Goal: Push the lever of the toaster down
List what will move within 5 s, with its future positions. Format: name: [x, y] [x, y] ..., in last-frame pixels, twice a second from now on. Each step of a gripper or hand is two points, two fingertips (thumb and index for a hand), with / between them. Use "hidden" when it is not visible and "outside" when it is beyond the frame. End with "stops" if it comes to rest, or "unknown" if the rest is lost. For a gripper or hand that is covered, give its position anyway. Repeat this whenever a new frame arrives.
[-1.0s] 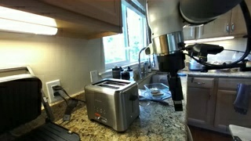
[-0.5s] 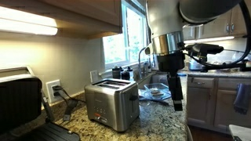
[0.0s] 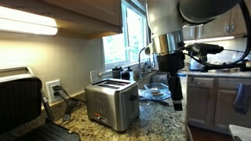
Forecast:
black toaster lever: [134, 98] [134, 98] [134, 98] [134, 98] [134, 98] [134, 98] [134, 101] [134, 108] stops
black robot gripper: [178, 110]/[176, 104] [160, 102]/[163, 96] [143, 94]/[150, 89] [137, 93]/[142, 91] [138, 96]/[140, 95] [135, 96]/[137, 96] [133, 100]/[135, 99] [134, 107]/[137, 106] [135, 107]/[137, 107] [139, 100]/[143, 99] [144, 91]/[149, 90]
human hand: outside outside outside outside outside outside outside outside [240, 40]/[237, 36] [218, 43]/[215, 39] [192, 47]/[190, 43]

